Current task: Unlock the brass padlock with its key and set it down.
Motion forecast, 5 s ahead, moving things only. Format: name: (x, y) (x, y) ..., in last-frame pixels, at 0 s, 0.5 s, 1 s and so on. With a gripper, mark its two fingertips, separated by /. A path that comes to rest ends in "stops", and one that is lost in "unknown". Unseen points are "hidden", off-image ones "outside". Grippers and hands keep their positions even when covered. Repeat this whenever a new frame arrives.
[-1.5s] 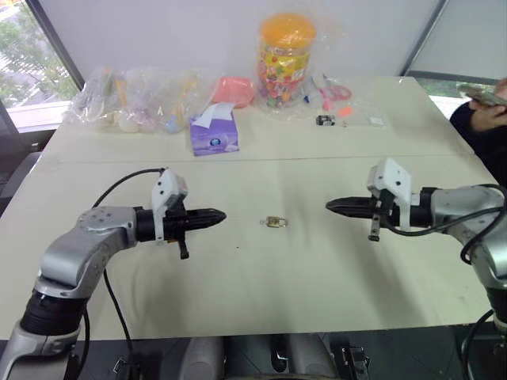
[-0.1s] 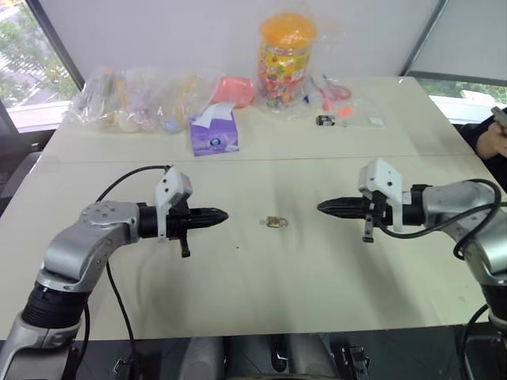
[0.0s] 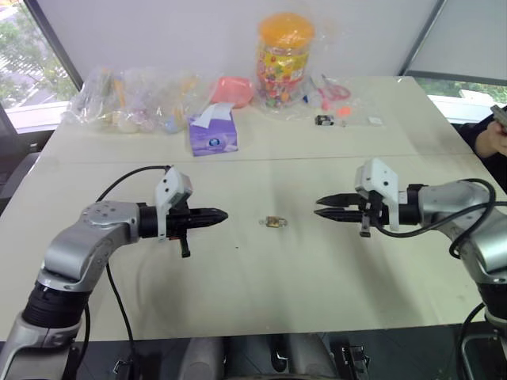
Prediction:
brass padlock: (276, 222) (275, 222) (275, 222) (274, 204) (273, 180) (268, 180) (265, 182) (265, 184) (265, 184) (269, 184) (267, 191)
small silver key: (264, 222) (263, 222) (262, 222) (261, 204) (260, 179) (255, 180) (252, 182) (253, 184) (253, 184) (256, 184) (255, 191)
left gripper: (228, 215)/(228, 217) (230, 216)/(230, 218) (231, 217)/(231, 220) (235, 206)/(236, 208) (241, 187)/(244, 192) (245, 174)/(254, 189) (250, 174)/(253, 181) (253, 176)/(257, 186) (255, 182)/(257, 186) (257, 183)/(260, 187) (252, 179)/(258, 190)
right gripper: (315, 202)/(314, 211) (294, 207)/(292, 222) (272, 211)/(271, 232) (267, 197)/(267, 210) (265, 171)/(267, 184) (260, 171)/(261, 184) (257, 174)/(258, 187) (257, 177)/(259, 190) (257, 176)/(259, 190) (259, 176)/(261, 190) (258, 183)/(259, 197)

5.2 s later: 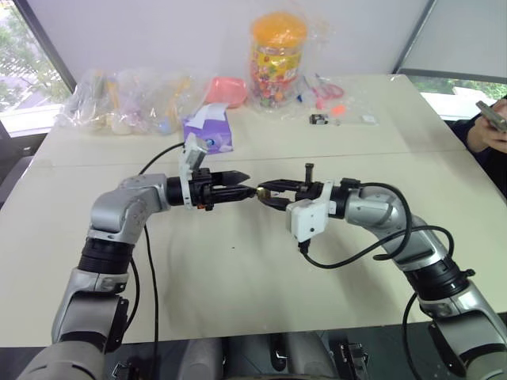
left gripper: (250, 177)/(257, 192) (252, 182)/(256, 191) (253, 186)/(255, 190) (255, 188)/(257, 192) (258, 192)/(259, 195) (258, 191)/(260, 194) (259, 191)/(261, 194) (263, 196)/(264, 198) (258, 196)/(259, 199) (258, 196)/(261, 203) (262, 196)/(265, 206)
right gripper: (257, 185)/(259, 199) (258, 184)/(260, 197) (259, 183)/(261, 197) (260, 183)/(261, 197) (260, 182)/(262, 196) (261, 181)/(262, 196) (263, 183)/(264, 197) (265, 188)/(267, 201) (263, 190)/(265, 204) stops

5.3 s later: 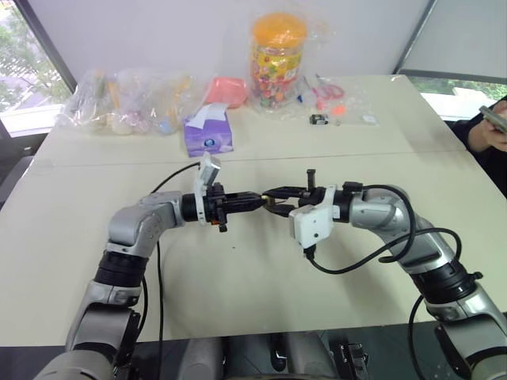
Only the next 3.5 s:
brass padlock: (272, 201) (270, 200) (265, 197) (266, 198) (268, 200) (272, 212) (273, 220) (268, 218)
small silver key: (259, 201) (256, 202) (251, 198) (252, 198) (255, 200) (261, 212) (262, 218) (254, 217)
left gripper: (263, 197)/(265, 203) (261, 199)/(263, 203) (256, 195)/(258, 199) (257, 195)/(260, 199) (260, 197)/(262, 201) (266, 210)/(267, 213) (267, 216)/(270, 221) (256, 212)/(267, 226)
right gripper: (262, 193)/(265, 207) (261, 175)/(261, 212) (288, 180)/(282, 198) (274, 195)/(273, 198) (286, 209)/(285, 211) (307, 225)/(306, 228) (317, 221)/(316, 224) (316, 220)/(316, 222)

